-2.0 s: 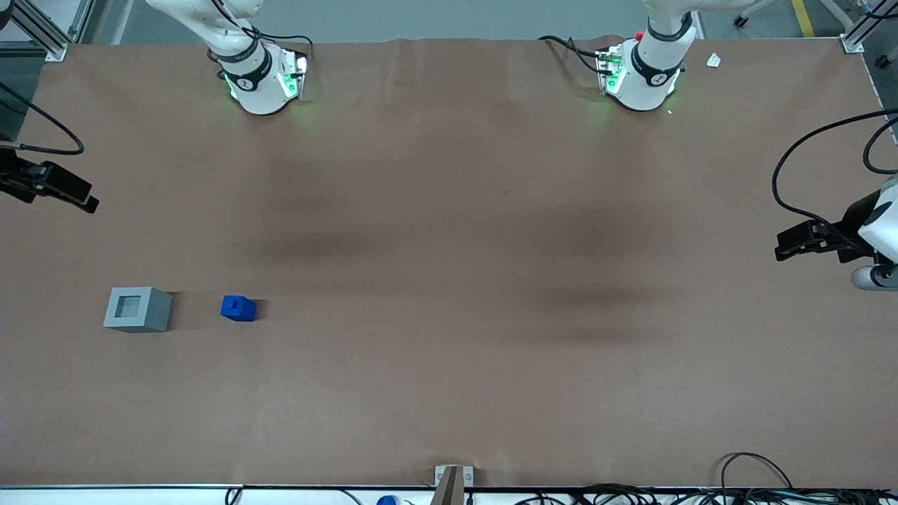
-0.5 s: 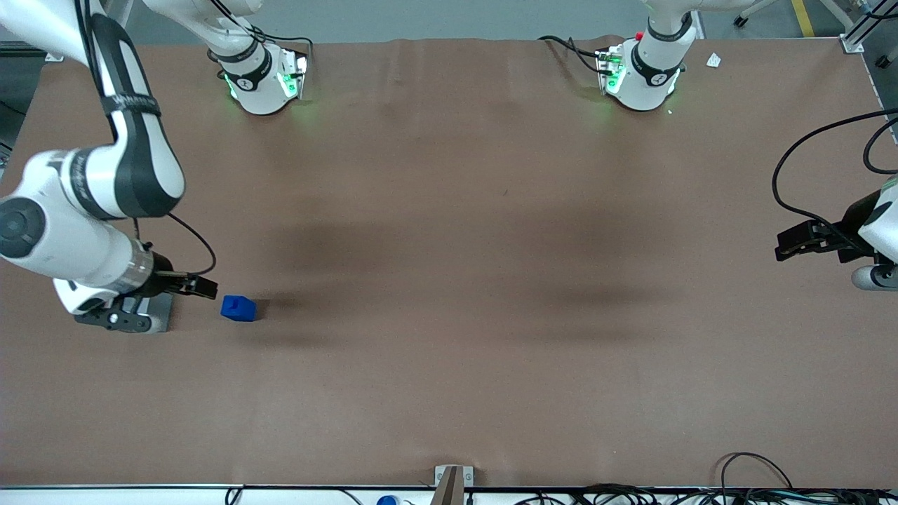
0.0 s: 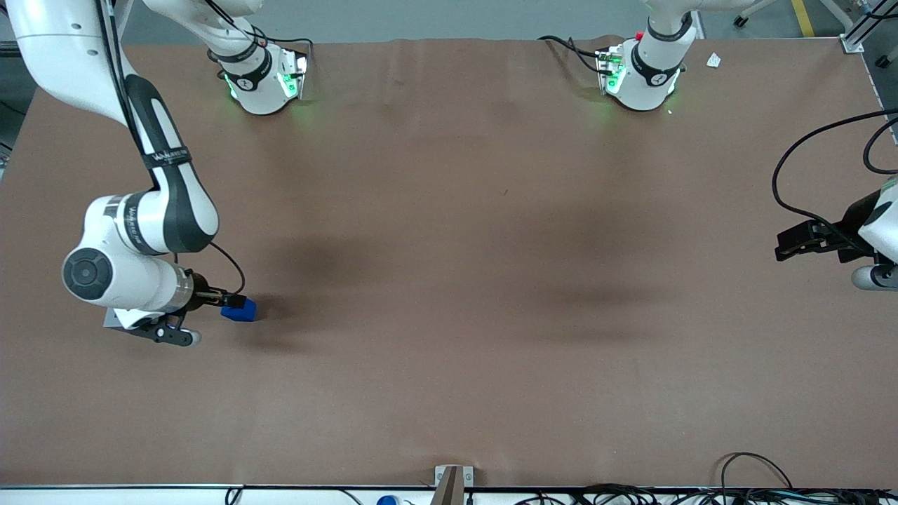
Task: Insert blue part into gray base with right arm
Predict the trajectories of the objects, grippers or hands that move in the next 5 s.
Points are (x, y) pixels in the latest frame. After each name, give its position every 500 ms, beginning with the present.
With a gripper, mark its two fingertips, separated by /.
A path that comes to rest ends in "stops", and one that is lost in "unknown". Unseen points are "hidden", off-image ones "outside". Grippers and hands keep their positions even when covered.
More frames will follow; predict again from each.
blue part: (239, 309) (239, 309) (239, 309) (239, 309) (240, 309) (228, 316) (172, 303) (138, 295) (129, 295) (121, 297) (121, 298)
gripper: (205, 294)/(242, 302) (220, 295)/(257, 301) (210, 303)/(247, 305) (214, 303)/(249, 305) (225, 304)/(245, 305) (218, 310)/(238, 311) (146, 301)/(167, 302) (123, 290)/(144, 291) (112, 290)/(132, 290) (104, 293)/(125, 293) (105, 294)/(125, 293)

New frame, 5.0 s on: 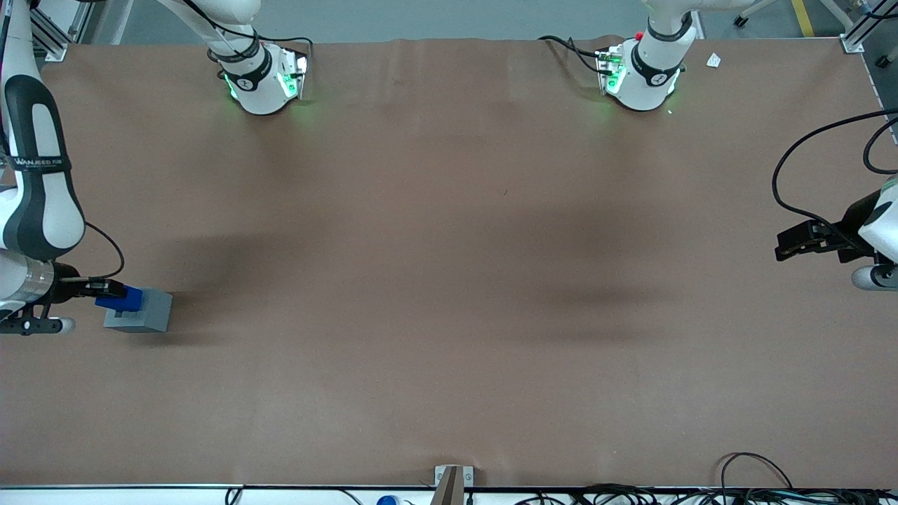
gripper: (105, 294)/(125, 293) (97, 298)/(118, 298) (99, 301)/(120, 300) (100, 301)/(121, 301) (102, 299)/(123, 299) (105, 300)/(126, 300) (105, 300)/(128, 301) (95, 302)/(133, 303) (76, 299)/(116, 298) (37, 259)/(87, 261) (19, 207)/(76, 207)

